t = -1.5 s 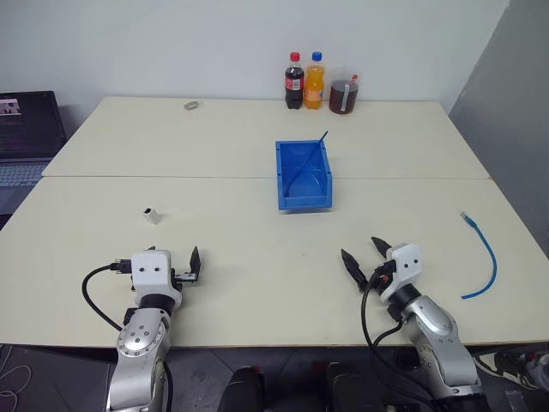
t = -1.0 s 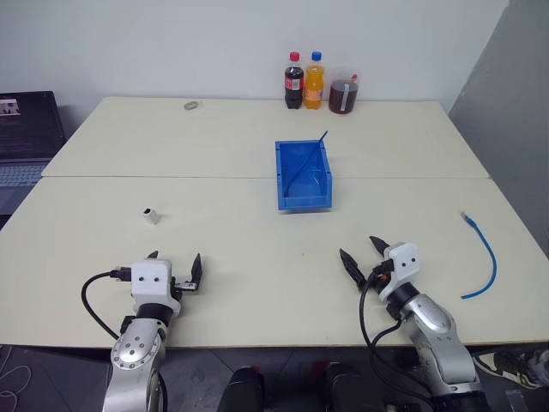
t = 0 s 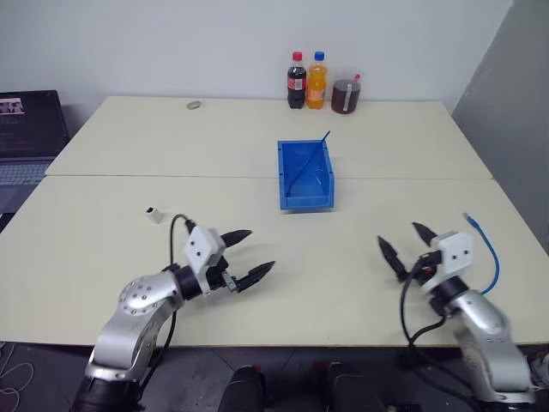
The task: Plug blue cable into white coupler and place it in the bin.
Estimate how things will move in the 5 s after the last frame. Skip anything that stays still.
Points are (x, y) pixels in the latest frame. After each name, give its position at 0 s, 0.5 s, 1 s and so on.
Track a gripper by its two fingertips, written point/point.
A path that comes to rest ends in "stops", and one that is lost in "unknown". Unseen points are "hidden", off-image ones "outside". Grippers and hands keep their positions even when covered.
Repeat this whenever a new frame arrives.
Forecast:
blue network cable: (491, 256) (491, 256) (491, 256) (495, 257) (476, 257) (391, 256) (319, 268) (290, 271) (290, 269) (291, 266) (326, 229)
left gripper: (252, 232)/(275, 262) (281, 242)/(296, 279) (310, 251)/(316, 295) (309, 253)/(314, 297) (295, 256)/(300, 299) (236, 271)/(246, 308) (213, 261)/(228, 293) (212, 257)/(226, 283) (226, 264)/(232, 278) (238, 268)/(238, 274) (267, 239)/(269, 245)
right gripper: (377, 236)/(412, 222) (423, 237)/(456, 230) (468, 239)/(501, 237) (480, 242)/(487, 240) (463, 241)/(466, 238) (367, 237)/(368, 232) (295, 265)/(294, 248) (275, 280)/(273, 250) (285, 271)/(290, 237) (297, 259)/(307, 223) (299, 265)/(314, 236)

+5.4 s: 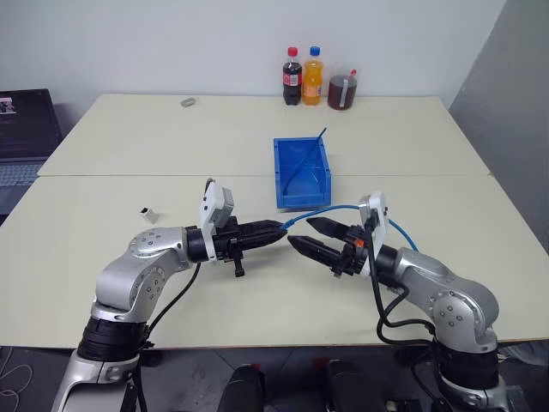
blue network cable: (352, 212) (357, 206) (360, 205) (362, 205) (354, 209) (357, 209) (366, 212) (368, 212) stops
left gripper: (286, 226)/(287, 231) (286, 222)/(287, 228) (289, 223)/(290, 229) (290, 223)/(291, 230) (269, 233)/(281, 256) (217, 233)/(240, 249) (155, 228)/(189, 223) (139, 226)/(174, 211) (137, 225)/(170, 206) (142, 222)/(162, 209) (156, 223)/(167, 218)
right gripper: (287, 237)/(306, 220) (276, 228)/(293, 214) (282, 224)/(288, 217) (284, 224)/(287, 219) (278, 230)/(280, 225) (282, 232)/(285, 227) (291, 236)/(293, 231) (294, 236)/(297, 231) stops

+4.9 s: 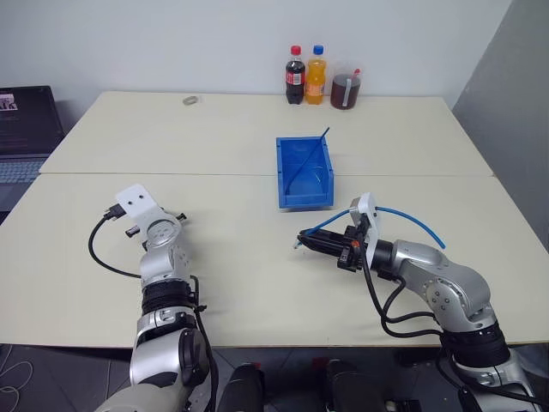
blue network cable: (371, 213) (368, 216) (366, 218) (352, 226) (330, 234) (326, 233) (325, 233) (323, 233) (319, 234) (317, 236) (311, 236)
left gripper: (146, 219)/(158, 212) (194, 242)/(202, 244) (243, 265)/(246, 276) (272, 280)/(273, 296) stops
right gripper: (298, 237)/(300, 232) (294, 242)/(297, 236) (290, 247)/(293, 240) (281, 262)/(282, 254) (268, 279)/(267, 271) (265, 279)/(265, 270) (265, 280)/(265, 271) (263, 279)/(263, 271) (262, 280)/(262, 272) (261, 283)/(261, 274) (260, 285)/(260, 276)

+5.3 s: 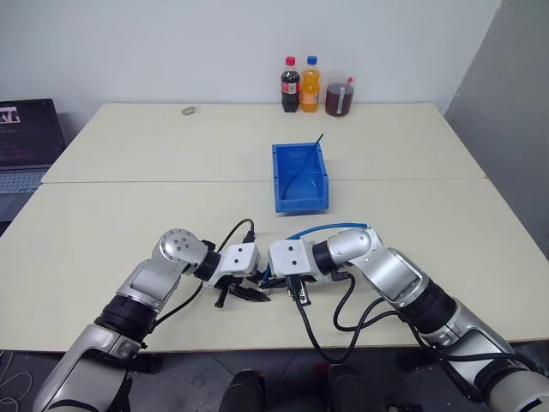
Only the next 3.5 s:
blue network cable: (306, 234) (303, 238) (305, 243) (311, 243) (321, 241) (324, 201) (328, 160) (331, 148)
white coupler: (263, 288) (260, 291) (260, 294) (261, 294) (265, 292) (277, 247) (289, 203) (296, 185)
left gripper: (269, 283)/(271, 300) (266, 287)/(268, 303) (266, 289)/(267, 306) (265, 286)/(266, 310) (266, 278)/(265, 313) (255, 243)/(263, 277) (244, 209)/(260, 240) (238, 192)/(257, 224)
right gripper: (259, 286)/(259, 277) (256, 288)/(256, 280) (256, 291)/(257, 283) (260, 290)/(261, 282) (266, 288)/(267, 279) (286, 241)/(291, 227) (306, 195)/(315, 175) (331, 191)/(340, 161)

